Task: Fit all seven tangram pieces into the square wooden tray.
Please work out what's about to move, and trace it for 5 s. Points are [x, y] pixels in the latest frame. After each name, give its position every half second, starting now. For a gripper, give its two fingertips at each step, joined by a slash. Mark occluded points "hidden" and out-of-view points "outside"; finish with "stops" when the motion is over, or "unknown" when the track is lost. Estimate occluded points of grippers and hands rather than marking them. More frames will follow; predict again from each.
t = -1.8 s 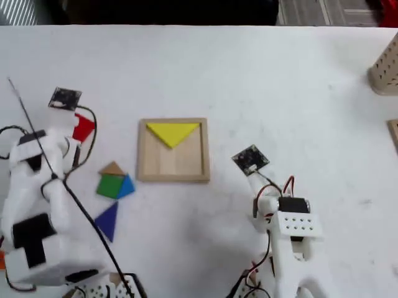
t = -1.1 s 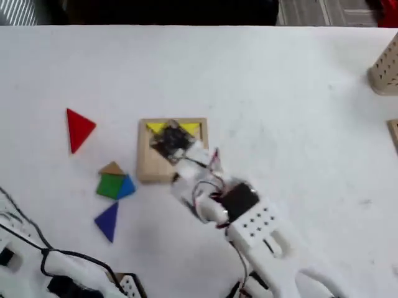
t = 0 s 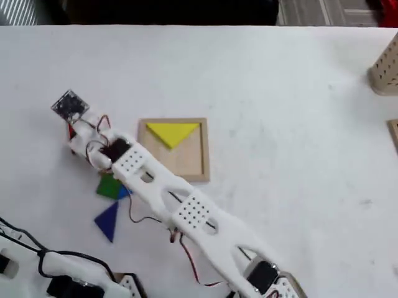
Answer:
red triangle tangram piece: [79, 129] [79, 129] [79, 129] [80, 130] [80, 130] [80, 130] [80, 130] [79, 131] [77, 134] [76, 138] [76, 141]
left gripper: outside outside outside outside outside outside [67, 133]/[57, 140] [84, 121]/[71, 127] [90, 126]/[72, 129] [90, 132]/[70, 133] [86, 136]/[64, 136]
right gripper: [70, 149]/[77, 132] [84, 151]/[89, 139] [76, 134]/[84, 124] [91, 144]/[96, 136] [129, 142]/[133, 139] [171, 134]/[175, 139] [202, 150]/[206, 161] [211, 183]/[216, 196] [212, 186]/[218, 200] stops

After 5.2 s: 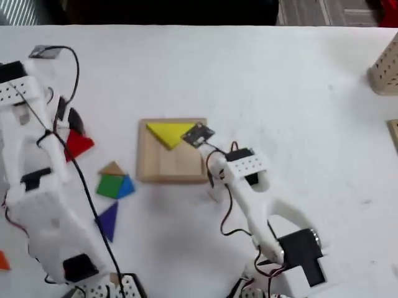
red triangle tangram piece: [76, 142] [75, 142] [74, 139] [73, 139] [73, 138] [73, 136] [72, 136] [69, 135] [63, 137] [60, 141] [58, 142]
left gripper: [83, 135]/[61, 135] [88, 140]/[65, 136] [99, 148]/[70, 138] [98, 146]/[68, 137] [97, 142]/[67, 136] [97, 138]/[65, 132] [96, 139]/[65, 132] [92, 138]/[66, 128] [80, 134]/[61, 128] [62, 132]/[51, 131] [63, 130]/[47, 133]

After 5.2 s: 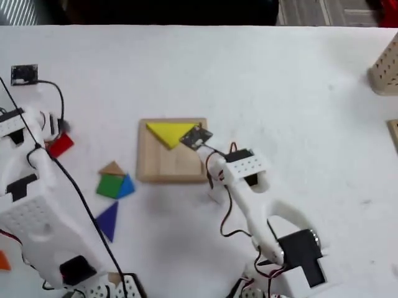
red triangle tangram piece: [57, 143] [55, 145] hidden [47, 147] [45, 146] [44, 145] [44, 146] [46, 161] stops
left gripper: [68, 129]/[47, 134] [72, 147]/[49, 139] [74, 162]/[48, 153] [63, 151]/[36, 143] [63, 149]/[34, 144] [63, 148]/[33, 144] [62, 148]/[35, 143] [68, 165]/[40, 154] [62, 156]/[43, 152] [62, 157]/[34, 148] [57, 161]/[33, 150]

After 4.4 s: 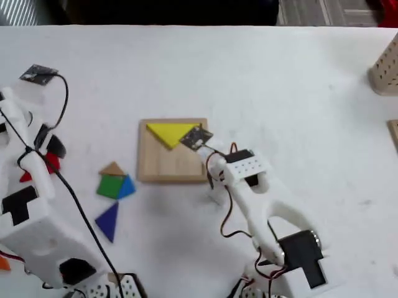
left gripper: [63, 156]/[35, 147] [58, 160]/[33, 150] [52, 165]/[31, 152] [56, 159]/[34, 155] [66, 166]/[33, 156] [73, 172]/[33, 156] [69, 172]/[32, 156] [57, 164]/[34, 154] [53, 168]/[32, 155] [52, 177]/[29, 157] [50, 186]/[26, 159]

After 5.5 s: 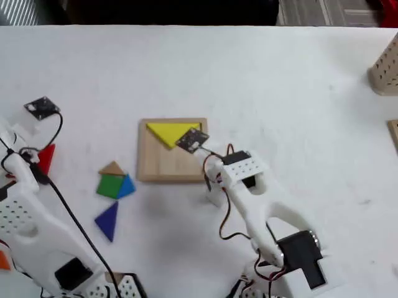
red triangle tangram piece: [37, 167] [48, 183] [48, 183] [48, 183] [49, 182] [56, 180] [67, 181] [57, 185] [52, 187] stops
left gripper: [47, 183]/[25, 158] [47, 191]/[32, 173] [50, 194]/[32, 173] [53, 197]/[32, 174] [53, 200]/[33, 175] [49, 201]/[36, 180] [52, 208]/[39, 184] [36, 208]/[27, 195] outside outside outside
right gripper: [210, 191]/[217, 206] [210, 191]/[217, 206] [210, 191]/[217, 206] [210, 191]/[217, 206] [210, 191]/[217, 206] [210, 191]/[217, 206] [204, 192]/[211, 206] [172, 197]/[181, 205] [132, 199]/[141, 201] [85, 198]/[94, 194] [47, 198]/[57, 189]

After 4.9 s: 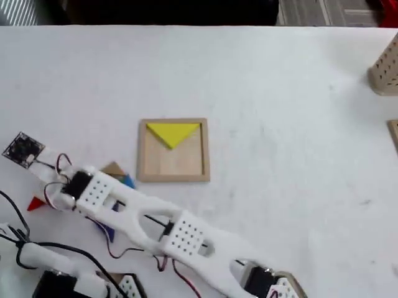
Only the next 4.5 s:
red triangle tangram piece: [50, 189] [52, 191] [52, 191] [50, 194] [47, 196] [45, 198] [43, 199] [35, 199] hidden [30, 199]
right gripper: [47, 198]/[57, 189] [51, 195]/[59, 187] [55, 189]/[63, 182] [49, 192]/[59, 182] [43, 195]/[55, 182] [44, 200]/[54, 187] [49, 206]/[56, 194] [34, 200]/[42, 188] [30, 214]/[38, 201] [41, 220]/[47, 208]

